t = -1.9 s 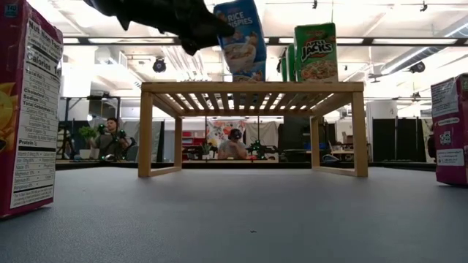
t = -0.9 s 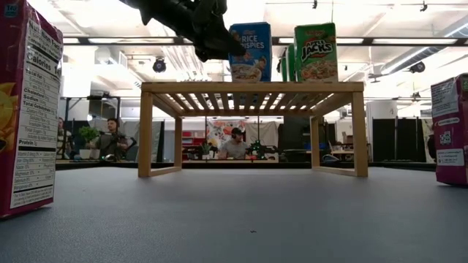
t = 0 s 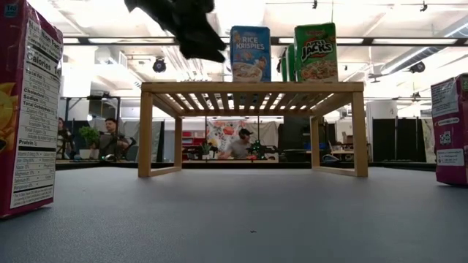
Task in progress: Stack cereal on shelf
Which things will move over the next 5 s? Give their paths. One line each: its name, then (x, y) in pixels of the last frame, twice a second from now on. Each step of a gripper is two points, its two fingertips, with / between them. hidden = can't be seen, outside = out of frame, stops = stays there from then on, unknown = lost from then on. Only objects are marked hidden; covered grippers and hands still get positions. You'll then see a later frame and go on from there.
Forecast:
robot's left gripper: (223, 61)/(224, 50) (151, 69)/(149, 54) (70, 44)/(49, 18) (6, 65)/outside outside outside outside outside outside outside (18, 56)/outside

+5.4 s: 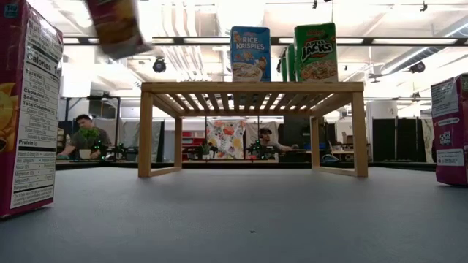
purple Raisin Bran box: (117, 19) (169, 32) (185, 48) (192, 65) (195, 74) stops
purple Raisin Bran box: (459, 130) (459, 130) (459, 130) (459, 130) (459, 130) (459, 130) (459, 130) (459, 130) (459, 130) (459, 130) (450, 75)
robot's left gripper: (112, 0)/outside (168, 19)/(166, 13) (186, 54)/(184, 52) (192, 68)/(189, 65) (193, 70)/(191, 65) (178, 37)/(178, 31) outside outside outside outside outside
robot's right gripper: outside outside outside outside outside outside (396, 11)/(375, 29) outside/(452, 53) outside/(449, 83) outside/(463, 105) outside/(455, 51)

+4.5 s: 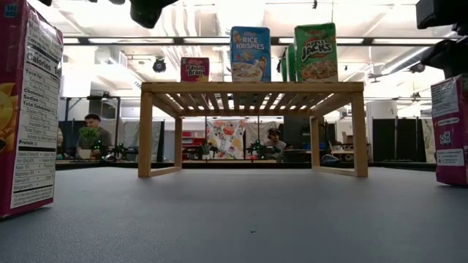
purple Raisin Bran box: (459, 130) (450, 75) (324, 21) (249, 0) (237, 0) (238, 0) (230, 0) (209, 3) (185, 16) (182, 39) (192, 57)
robot's left gripper: outside outside outside outside outside outside outside outside (164, 19)/(161, 9) (170, 52)/(170, 45) (183, 76)/(183, 71)
robot's right gripper: outside/(463, 105) outside/(455, 51) outside outside outside outside outside outside outside outside outside

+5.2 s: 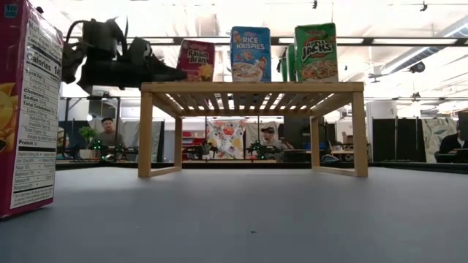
purple Raisin Bran box: (18, 108) (18, 108) (18, 108) (18, 108) (18, 108) (19, 108) (22, 109) (25, 109) (58, 61) (150, 19) (180, 34)
robot's left gripper: (185, 83)/(185, 77) (181, 82)/(180, 72) (159, 49)/(154, 34) outside outside outside outside outside (33, 65)/(4, 51) (144, 9)/(139, 1) (170, 39)/(167, 31)

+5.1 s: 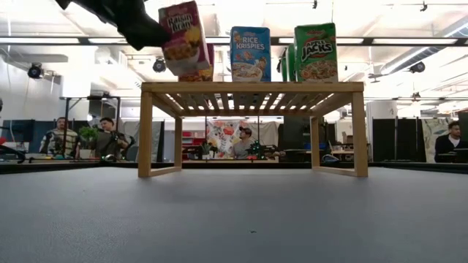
purple Raisin Bran box: (184, 39) (187, 52) (188, 56) stops
robot's left gripper: (172, 45)/(169, 38) (176, 63)/(175, 58) (171, 66)/(169, 59) (143, 23)/(137, 11) (121, 29)/(121, 28) (118, 57)/(118, 57) (116, 60)/(116, 60) stops
robot's right gripper: outside outside outside outside outside/(387, 4) (401, 47)/(393, 52) (395, 61)/(395, 61) stops

